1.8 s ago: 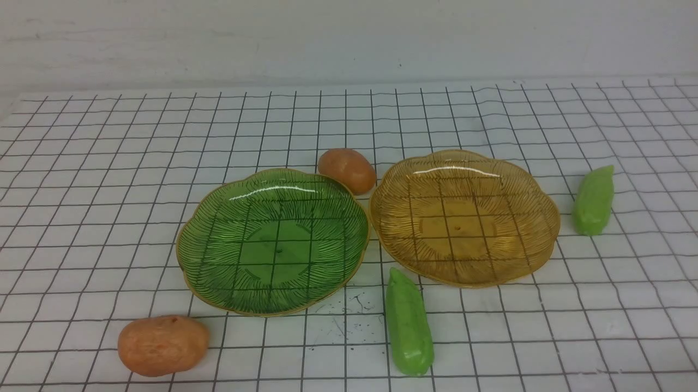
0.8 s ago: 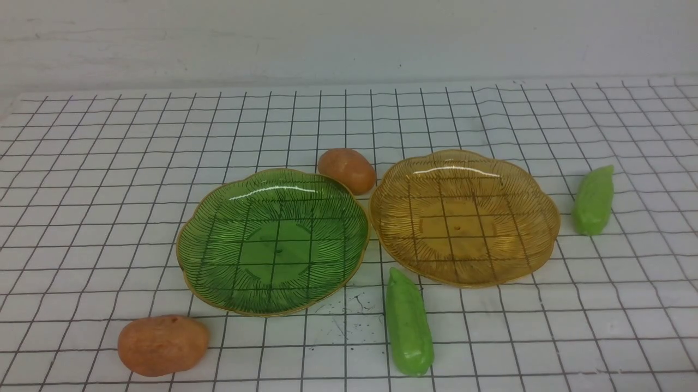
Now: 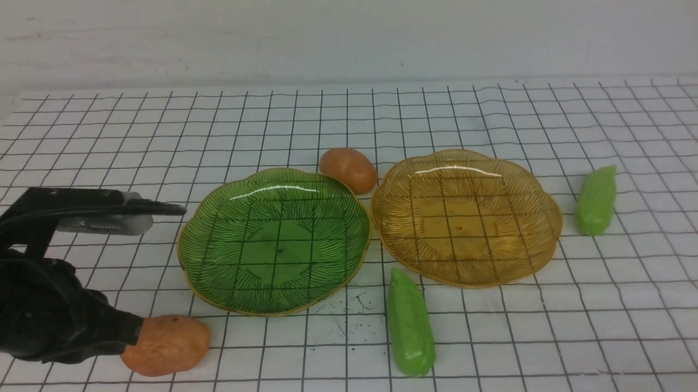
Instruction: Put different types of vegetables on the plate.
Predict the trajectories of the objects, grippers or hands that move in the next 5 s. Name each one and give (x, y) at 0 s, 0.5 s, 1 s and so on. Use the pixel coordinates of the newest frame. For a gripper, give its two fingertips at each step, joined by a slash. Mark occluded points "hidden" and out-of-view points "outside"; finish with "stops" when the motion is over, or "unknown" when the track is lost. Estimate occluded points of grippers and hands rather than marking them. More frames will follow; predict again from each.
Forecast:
brown potato: (164, 345) (164, 345) (167, 345) (174, 342) (194, 312) (222, 267) (232, 242) (250, 240) (270, 239) stops
green zucchini: (410, 323) (410, 323) (410, 323) (410, 323) (410, 323) (410, 323) (410, 323) (410, 323) (410, 323) (437, 288) (479, 213)
robot's left gripper: (120, 340)/(120, 340) (132, 294)/(152, 300) (133, 307)/(180, 333) (164, 313)/(199, 349) (142, 324)/(174, 357) (206, 204)/(246, 219) (213, 230)/(255, 242) (211, 225)/(255, 237) (210, 225)/(256, 234) (205, 177)/(205, 177) (179, 209)/(179, 209)
robot's right gripper: outside (658, 363)/(658, 363) (605, 360)/(605, 360) (605, 359)/(605, 359) (605, 359)/(605, 359) (605, 359)/(605, 359) (560, 297)/(560, 297) (450, 294)/(471, 285) (401, 311)/(454, 296) (416, 332)/(443, 325) (493, 194)/(521, 191)

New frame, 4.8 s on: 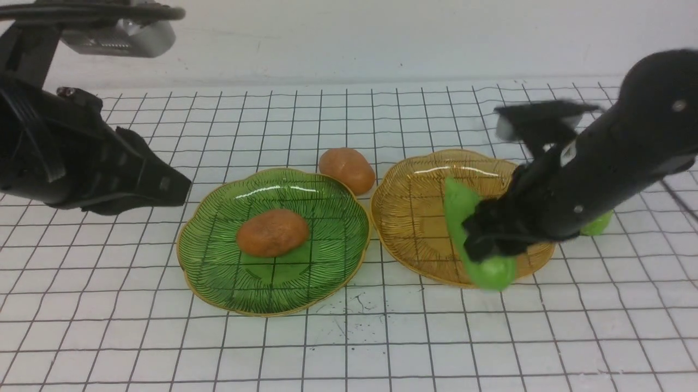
green zucchini: (477, 235) (479, 190) (465, 189) (462, 194) (458, 198) stops
green zucchini: (594, 201) (594, 201) (595, 201) (596, 200) (598, 199) (530, 199) (487, 222) stops
robot's left gripper: (181, 193)/(181, 193) (177, 221)/(177, 221) (177, 223)/(177, 223) (176, 231)/(176, 231) (175, 239)/(175, 239) (193, 187)/(193, 187) (286, 106)/(286, 106) (313, 117)/(322, 117) (312, 153)/(360, 151) (323, 162)/(366, 157) (331, 152)/(358, 150)
robot's right gripper: (473, 257)/(502, 248) (468, 198)/(494, 198) (477, 151)/(526, 152) (579, 161)/(623, 174) (578, 189)/(608, 197) (503, 190)/(533, 192) (483, 189)/(528, 189) (502, 68)/(538, 66) (575, 44)/(617, 39) (576, 54)/(617, 48) (576, 54)/(617, 48)

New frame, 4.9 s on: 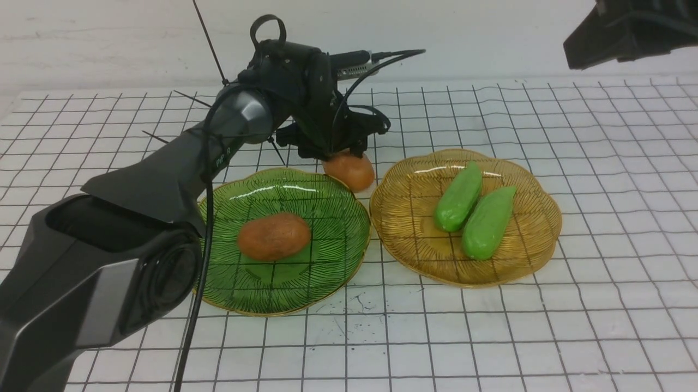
brown potato: (274, 236) (273, 236) (272, 236) (270, 236) (263, 232) stops
brown potato: (348, 169) (340, 187) (333, 206) (325, 224) (318, 232) stops
robot's left gripper: (332, 156)/(359, 154) (319, 77)/(350, 79) (337, 133)/(368, 135) (313, 203)/(342, 209) (300, 195)/(345, 208) (299, 53)/(299, 53) (120, 160)/(120, 160) (7, 277)/(7, 277) outside outside outside
robot's right gripper: (576, 54)/(617, 48) (568, 54)/(608, 49) (565, 54)/(605, 49) (565, 54)/(604, 48) outside outside outside outside stops

